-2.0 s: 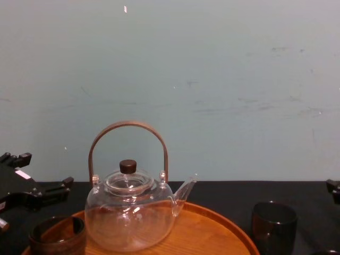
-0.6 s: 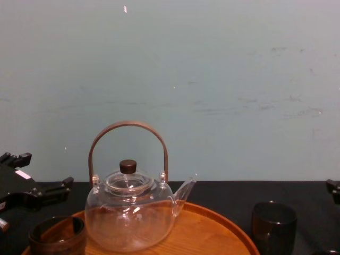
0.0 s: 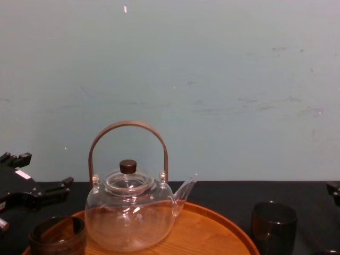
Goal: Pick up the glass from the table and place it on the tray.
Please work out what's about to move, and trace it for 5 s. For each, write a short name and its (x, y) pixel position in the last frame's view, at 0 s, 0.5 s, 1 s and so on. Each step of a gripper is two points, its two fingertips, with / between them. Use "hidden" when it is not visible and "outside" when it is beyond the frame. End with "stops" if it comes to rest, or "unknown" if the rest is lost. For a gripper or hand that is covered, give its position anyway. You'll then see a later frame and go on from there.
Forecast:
right gripper: (329, 188)/(339, 166) (337, 191)/(339, 170) outside outside outside outside outside outside outside outside outside

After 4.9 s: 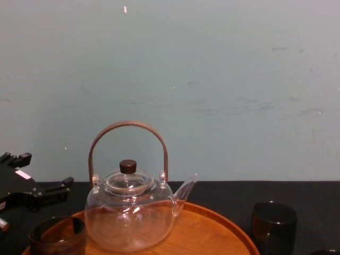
smoky glass cup: (326, 254) (326, 254) (326, 254) (326, 247) (303, 218) (265, 214) (230, 224) (207, 238) (196, 247) (194, 252) (195, 253)
right gripper: outside outside outside (317, 254)/(339, 228) (287, 217)/(312, 189) (249, 214)/(273, 184) (213, 226)/(237, 193) (190, 245)/(214, 210) (178, 254)/(202, 228) (175, 254)/(199, 240) (176, 254)/(200, 243)

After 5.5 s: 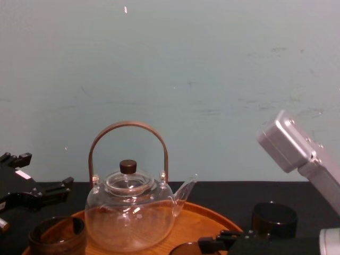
right gripper: (176, 254)/(201, 246) (181, 254)/(207, 245) (186, 254)/(214, 244) (195, 254)/(225, 243) (235, 254)/(264, 247) (288, 254)/(318, 228) (298, 244)/(329, 220) (288, 238)/(320, 217) (279, 233)/(311, 214) (271, 232)/(303, 213) (263, 231)/(294, 213)

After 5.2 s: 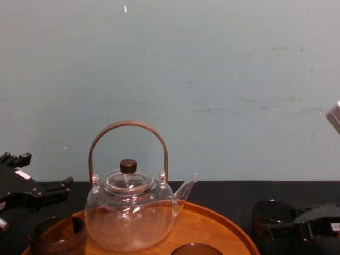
smoky glass cup: (275, 228) (272, 228) (272, 228) (271, 228) (272, 219) (259, 191) (231, 191) (216, 208) (216, 223) (215, 227) (215, 229)
right gripper: (260, 231)/(291, 212) (254, 230)/(284, 212) (252, 230)/(280, 212) (252, 230)/(279, 212) (256, 220)/(282, 203) (244, 193)/(272, 175) (216, 194)/(244, 174) (201, 211)/(227, 191) (201, 226)/(226, 204) (200, 231)/(225, 209) (203, 231)/(229, 208)

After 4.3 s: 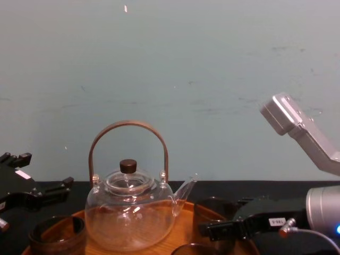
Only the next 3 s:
right gripper: (200, 230)/(225, 208) (200, 232)/(225, 209) (207, 229)/(233, 206) (214, 227)/(242, 204) (240, 218)/(269, 196) (270, 207)/(301, 187) (301, 196)/(334, 179)

